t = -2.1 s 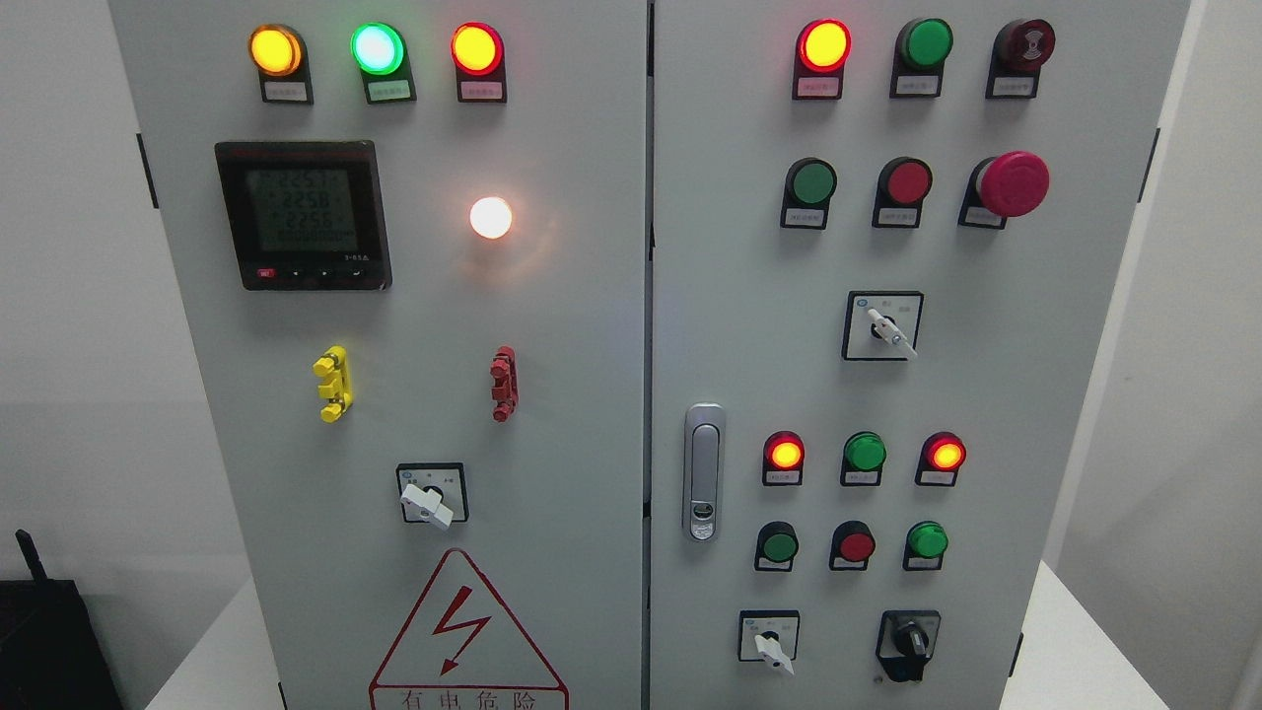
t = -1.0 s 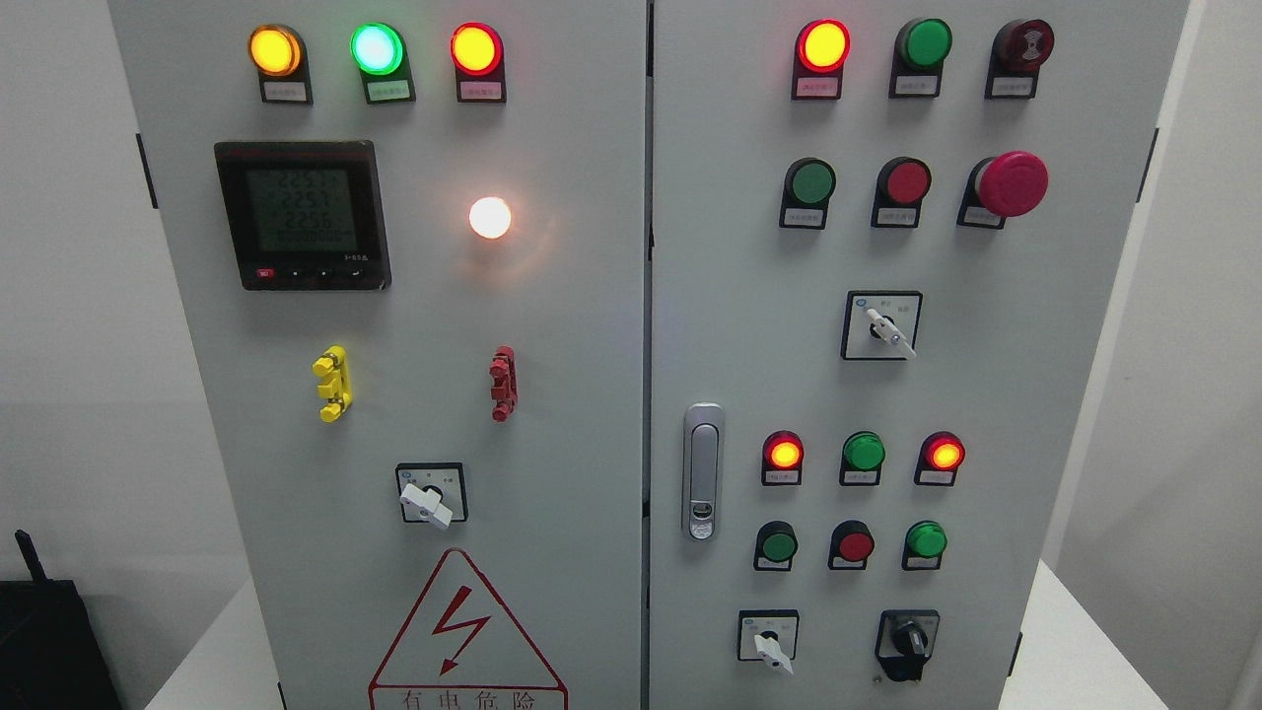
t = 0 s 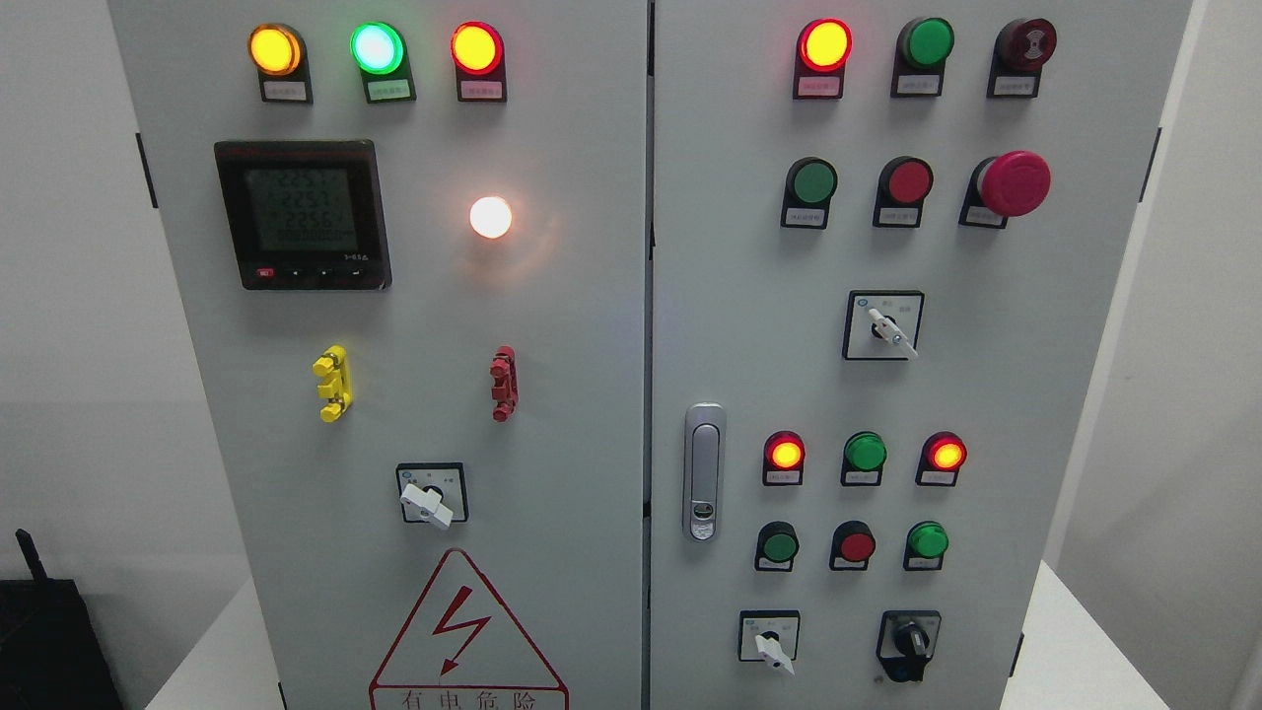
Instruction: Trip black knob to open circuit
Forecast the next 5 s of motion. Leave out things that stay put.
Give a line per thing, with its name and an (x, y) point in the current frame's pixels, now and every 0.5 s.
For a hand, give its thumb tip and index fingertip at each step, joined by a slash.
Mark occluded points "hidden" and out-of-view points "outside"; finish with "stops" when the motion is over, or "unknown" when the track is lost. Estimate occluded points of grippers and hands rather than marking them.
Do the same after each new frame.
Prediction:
robot hand: outside outside outside outside outside (915, 708)/(927, 696) (915, 708)/(926, 685) (915, 708)/(925, 675) stops

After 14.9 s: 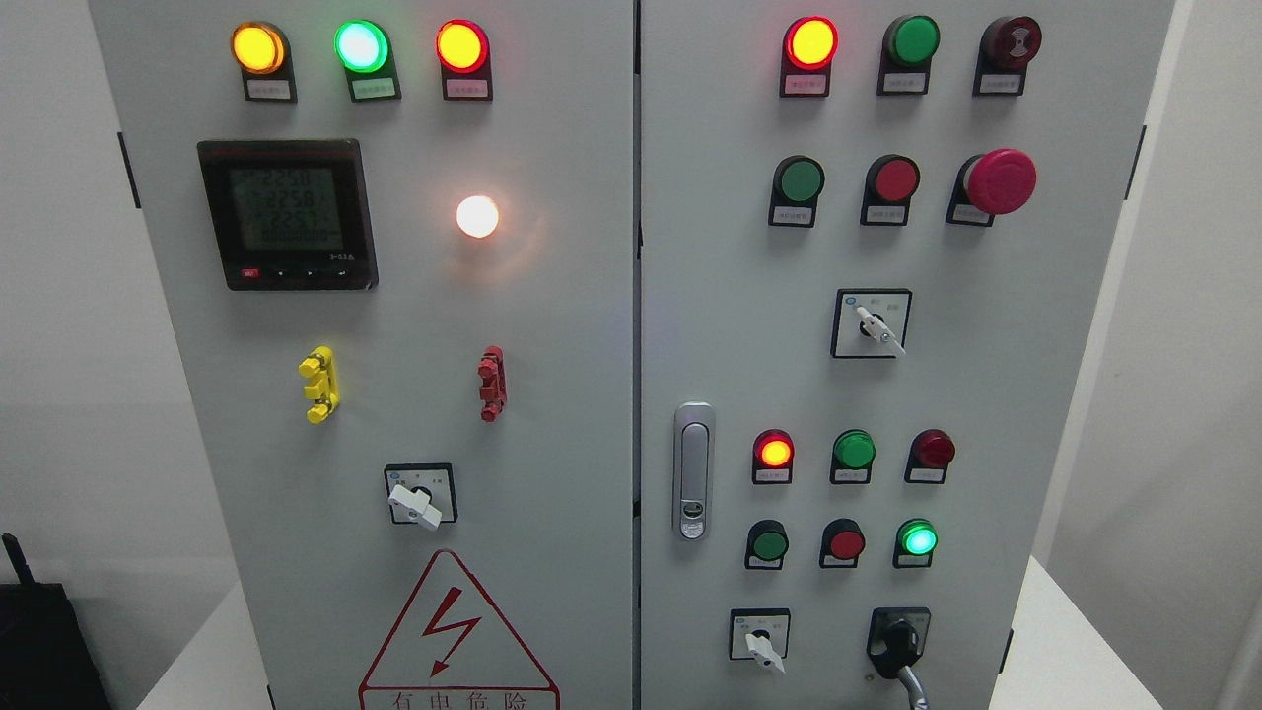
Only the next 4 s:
robot hand: (893, 708)/(903, 671) (895, 708)/(905, 671) (899, 708)/(909, 671) (905, 708)/(915, 671) (915, 708)/(925, 674) (935, 708)/(944, 676) (946, 708)/(956, 702) outside outside

